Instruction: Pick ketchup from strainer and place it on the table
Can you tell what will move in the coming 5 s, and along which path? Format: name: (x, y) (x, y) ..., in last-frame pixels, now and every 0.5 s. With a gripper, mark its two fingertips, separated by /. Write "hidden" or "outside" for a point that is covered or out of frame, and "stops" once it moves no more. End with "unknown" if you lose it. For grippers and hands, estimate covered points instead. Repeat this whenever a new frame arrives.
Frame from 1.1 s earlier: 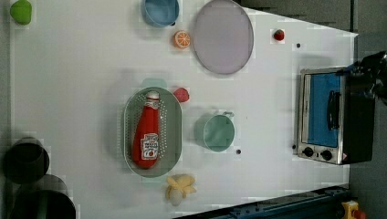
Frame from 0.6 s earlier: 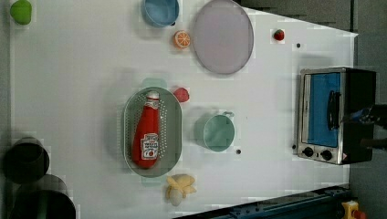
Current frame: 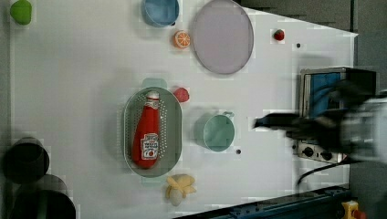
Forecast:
red ketchup bottle: (147, 133) (147, 133) (147, 133) (149, 131) (150, 129) (158, 124) (170, 118) (182, 111) (215, 100) (260, 86) (305, 72)
robot gripper: (255, 123)/(287, 134) (191, 145)/(215, 151) (153, 146)/(174, 154) (147, 145)/(169, 150) (141, 143)/(163, 146) (144, 139)/(167, 141) (154, 133)/(180, 136) (164, 127)/(192, 131) (198, 113)/(225, 119) (245, 96)/(270, 104) (292, 79)/(314, 88)

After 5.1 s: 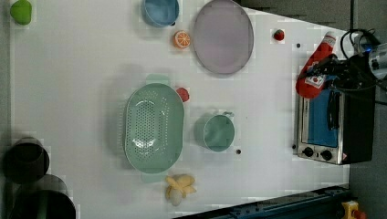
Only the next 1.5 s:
red ketchup bottle: (316, 69) (288, 85) (261, 96) (256, 97)
robot gripper: (303, 74)/(325, 85) (276, 91)/(296, 101) (251, 101)/(268, 110) (250, 97)/(266, 111)

